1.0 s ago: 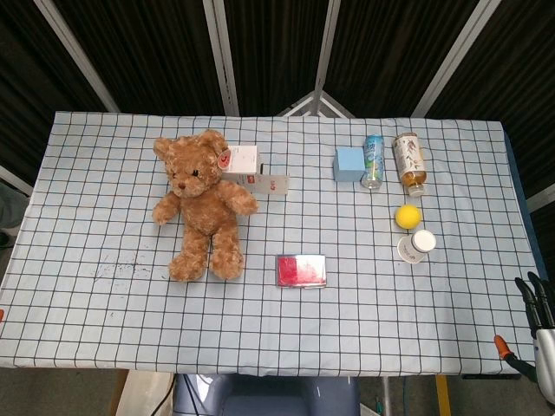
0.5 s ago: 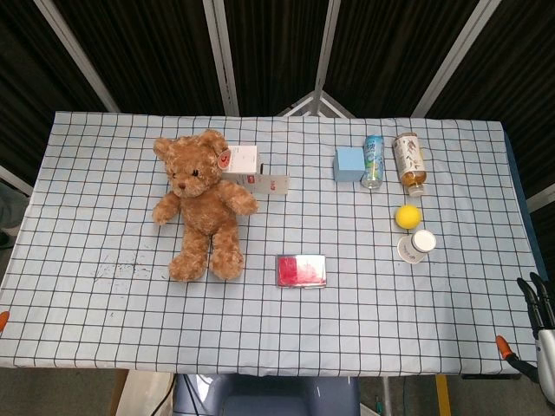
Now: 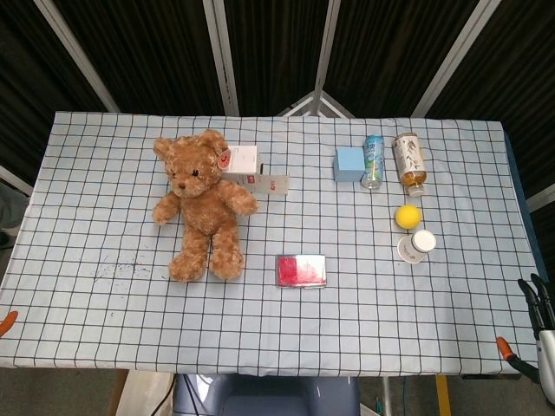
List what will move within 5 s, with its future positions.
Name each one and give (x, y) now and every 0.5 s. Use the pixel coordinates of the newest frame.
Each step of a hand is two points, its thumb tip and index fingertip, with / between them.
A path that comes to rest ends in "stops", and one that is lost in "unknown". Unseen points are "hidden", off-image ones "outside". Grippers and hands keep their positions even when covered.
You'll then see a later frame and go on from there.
left robot hand: (16, 312)/(0, 264) (54, 293)/(33, 248) (100, 249)/(84, 215) (139, 225)/(126, 198) (166, 219)/(155, 196) (178, 213)/(170, 194) (179, 209)/(171, 195) (179, 204)/(170, 190) (185, 209)/(176, 195) (188, 210)/(178, 195) (182, 214)/(173, 198)

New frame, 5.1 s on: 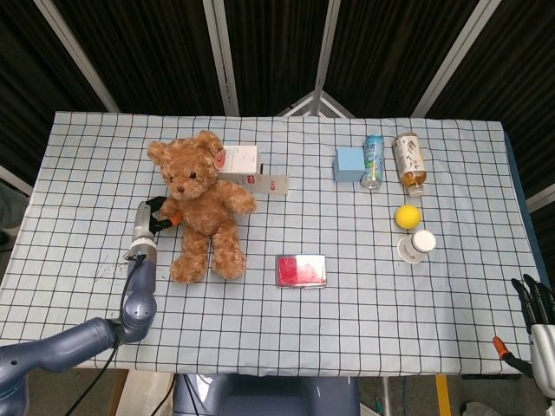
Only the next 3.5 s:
brown teddy bear: (203, 207) (207, 207) (213, 206) (219, 205) (216, 205) (212, 205) (201, 205) (201, 205)
left robot hand: (180, 215)/(171, 199) (184, 213)/(175, 198) (190, 211)/(180, 197) (196, 211)/(188, 192) (186, 211)/(171, 183) (169, 210)/(137, 171) (135, 237)/(108, 189) (33, 302)/(0, 257)

